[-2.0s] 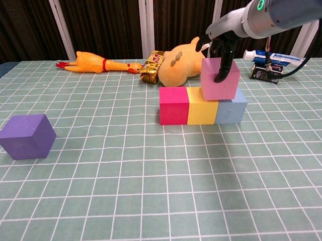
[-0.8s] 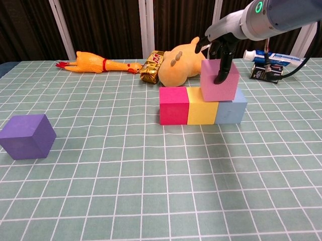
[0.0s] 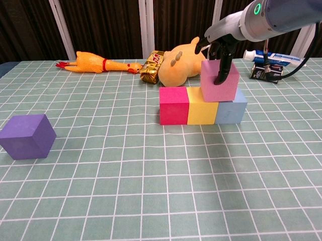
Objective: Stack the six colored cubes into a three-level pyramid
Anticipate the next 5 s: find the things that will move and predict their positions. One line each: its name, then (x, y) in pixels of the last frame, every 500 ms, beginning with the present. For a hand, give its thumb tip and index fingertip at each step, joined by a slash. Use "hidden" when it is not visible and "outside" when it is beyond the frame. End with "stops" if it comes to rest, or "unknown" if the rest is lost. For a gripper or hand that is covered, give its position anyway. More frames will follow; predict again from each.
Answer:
left robot hand: outside outside outside outside outside outside outside (4, 138)/(17, 95) (9, 143)/(21, 104) (11, 148)/(19, 117) (16, 139)/(19, 111)
right robot hand: (216, 83)/(213, 62) (217, 84)/(213, 62) (219, 85)/(212, 60) (234, 78)/(219, 45) (264, 61)/(243, 20) outside outside outside outside outside outside

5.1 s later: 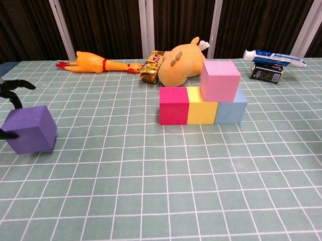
purple cube: (30, 130) (54, 91) (104, 71) (149, 67) (170, 67) (181, 72) (187, 75) (190, 79) (192, 80) stops
left robot hand: (17, 136)/(20, 109) (40, 97)/(43, 70) (93, 74)/(95, 50) (141, 67)/(141, 47) (163, 67)/(160, 48) (174, 73)/(171, 53) (180, 75)/(177, 56) (184, 79)/(181, 59) (185, 81)/(183, 61) stops

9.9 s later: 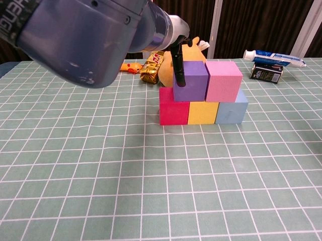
green cube: hidden hidden hidden hidden hidden hidden hidden hidden hidden (314, 66) (270, 19)
left robot hand: (182, 85)/(180, 60) (178, 77)/(177, 49) (153, 59)/(151, 25) (85, 46)/(73, 3) outside outside outside outside outside outside outside

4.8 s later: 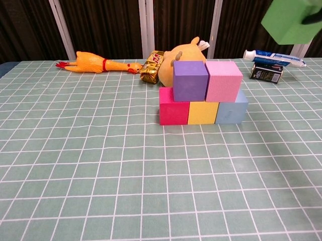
green cube: (295, 18) (233, 20) (224, 26) (216, 34) (216, 37) (222, 42) (225, 49) (217, 50) stops
right robot hand: (303, 22)/(288, 5) (230, 19)/(226, 4) (222, 28)/(219, 11) (214, 38)/(211, 18) (211, 40)/(210, 21) (217, 46)/(215, 26) (220, 51)/(218, 31) (213, 52)/(212, 33) stops

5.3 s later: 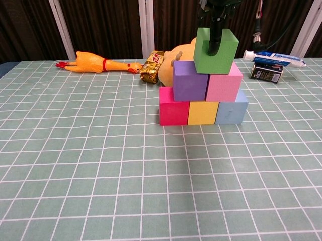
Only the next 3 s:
right robot hand: (212, 54)/(211, 34) (211, 57)/(210, 36) (209, 57)/(208, 36) (207, 55)/(205, 30) (230, 43)/(222, 14) outside outside

